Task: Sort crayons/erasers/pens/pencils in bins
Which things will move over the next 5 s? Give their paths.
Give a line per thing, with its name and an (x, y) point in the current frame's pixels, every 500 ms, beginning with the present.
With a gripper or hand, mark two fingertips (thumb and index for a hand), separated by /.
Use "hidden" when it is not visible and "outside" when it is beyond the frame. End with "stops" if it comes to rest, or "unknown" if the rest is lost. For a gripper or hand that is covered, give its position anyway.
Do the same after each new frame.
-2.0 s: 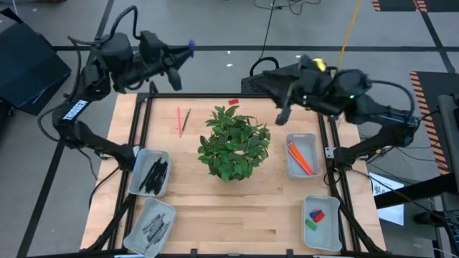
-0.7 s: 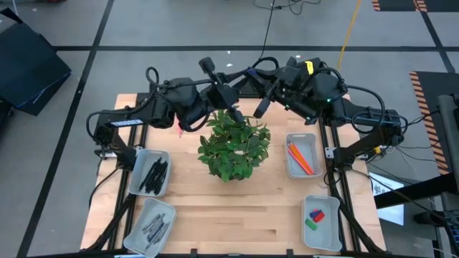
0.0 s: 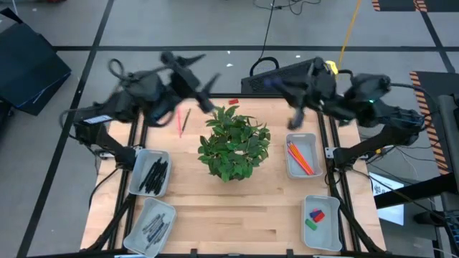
blue eraser: (268, 83) (292, 154) hidden hidden hidden (310, 221) stops
human hand: outside outside outside outside outside outside outside outside (219, 253)/(224, 247) (202, 252)/(205, 240) (196, 253)/(200, 241)
robot's left gripper: (205, 53)/(219, 70) (161, 63)/(174, 75) (167, 86)/(178, 96) (167, 89)/(177, 100) (184, 114)/(191, 125) (206, 104)/(210, 113) (218, 93)/(221, 101) (230, 95)/(234, 102) (236, 100)/(239, 107) (234, 99)/(234, 108) (231, 103)/(231, 105)
robot's right gripper: (271, 79)/(271, 78) (294, 152)/(294, 151) (310, 217)/(310, 216) (317, 220)/(319, 217) (310, 215)/(311, 211) (272, 181)/(272, 177) (252, 128)/(253, 125) (254, 126)/(256, 123) (254, 126)/(257, 124) (254, 127)/(256, 126) (254, 129)/(256, 128)

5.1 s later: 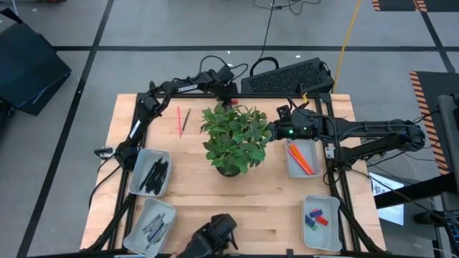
human hand: (196, 254)/(200, 242) (197, 253)/(201, 239) (198, 252)/(202, 237) (199, 251)/(203, 235) (197, 251)/(202, 233) (187, 256)/(193, 246) (193, 249)/(199, 233) (195, 249)/(204, 233) (195, 251)/(204, 237) stops
robot's left gripper: (230, 105)/(230, 106) (229, 102)/(229, 103) (232, 103)/(233, 110) (232, 105)/(231, 111) (232, 106)/(232, 107) (226, 102)/(226, 103) (231, 104)/(230, 109) (231, 108)/(229, 113) (226, 112)/(225, 113) (222, 111)/(221, 111) (228, 108)/(225, 114)
robot's right gripper: (254, 129)/(256, 128) (254, 128)/(256, 128) (254, 128)/(256, 128) (253, 128)/(256, 128) (252, 125)/(253, 124) (253, 122)/(255, 120) (255, 127)/(257, 126) (255, 127)/(257, 126) (262, 122)/(264, 120) stops

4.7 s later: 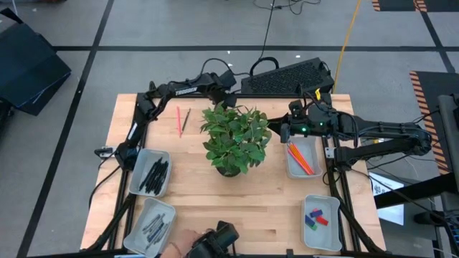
red eraser: hidden hidden hidden hidden hidden hidden (257, 101) (264, 102) (272, 103) (283, 123) (306, 188)
human hand: (196, 248)/(207, 232) (190, 251)/(199, 239) (184, 254)/(191, 246) (179, 257)/(183, 253) outside outside outside outside outside outside outside
robot's left gripper: (225, 108)/(225, 110) (226, 111)/(223, 117) (219, 116)/(218, 118) (210, 108)/(210, 109) (196, 79)/(197, 80) (215, 78)/(215, 79) (264, 104)/(264, 105) (268, 108)/(268, 109) (269, 107)/(269, 112) (229, 90)/(231, 108) (172, 82)/(181, 93)
robot's right gripper: (264, 123)/(266, 121) (264, 126)/(266, 124) (264, 126)/(266, 124) (265, 127)/(266, 123) (278, 102)/(279, 96) (262, 121)/(262, 108) (264, 119)/(263, 108) (265, 114)/(264, 108) (262, 112)/(262, 111) (284, 115)/(283, 114) (309, 193)/(309, 192)

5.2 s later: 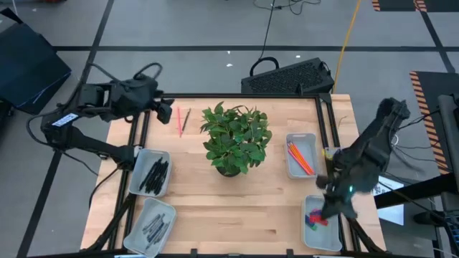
robot's left gripper: (164, 91)/(174, 99) (156, 99)/(168, 104) (156, 115)/(167, 119) (165, 117)/(176, 120) (174, 111)/(184, 112) (174, 113)/(180, 113) (177, 117)/(185, 116) (174, 121)/(183, 120) (175, 124)/(176, 124) stops
robot's right gripper: (320, 219)/(320, 218) (325, 220)/(325, 219) (319, 220)/(320, 218) (316, 219)/(319, 216) (286, 191)/(288, 189) (283, 185)/(285, 183) (284, 184)/(286, 182) (281, 185)/(283, 183) (280, 186)/(281, 185) (279, 190)/(280, 188) (280, 190)/(280, 188)

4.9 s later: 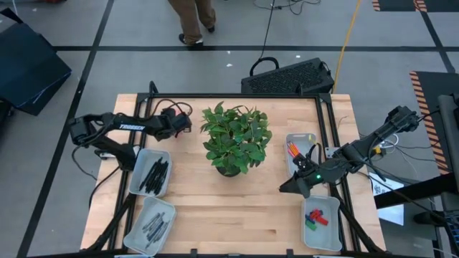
robot's left gripper: (174, 122)/(176, 122) (176, 129)/(178, 129) (174, 133)/(180, 133) (174, 136)/(180, 137) (173, 131)/(176, 132) (175, 127)/(177, 127) (173, 121)/(178, 123) (176, 119)/(181, 120) stops
robot's right gripper: (279, 190)/(280, 188) (280, 190)/(281, 188) (276, 179)/(277, 175) (275, 175)/(276, 170) (271, 177)/(272, 173) (265, 183)/(266, 178) (261, 187)/(263, 181) (256, 192)/(257, 187) (256, 192)/(257, 187) (255, 190)/(256, 185) (256, 189)/(257, 183)

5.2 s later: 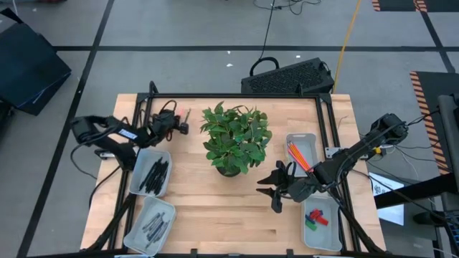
pink pencil: (172, 120) (179, 108) (186, 97) (186, 82) (210, 96) (248, 122) (264, 128) (269, 127) (280, 123) (291, 119) (299, 132)
robot's left gripper: (180, 116)/(181, 116) (184, 114)/(185, 115) (195, 100)/(195, 101) (184, 71)/(184, 72) (218, 79)/(218, 80) (255, 121)/(255, 122) (266, 127)/(266, 128) (267, 125)/(266, 131) (214, 82)/(217, 102) (168, 68)/(176, 83) (171, 75)/(180, 89)
robot's right gripper: (256, 189)/(257, 183) (257, 188)/(258, 183) (269, 166)/(270, 161) (292, 131)/(291, 126) (273, 136)/(274, 122) (269, 135)/(270, 121) (271, 134)/(271, 123) (270, 125)/(270, 124) (298, 88)/(298, 87) (303, 69)/(304, 69) (293, 130)/(294, 130)

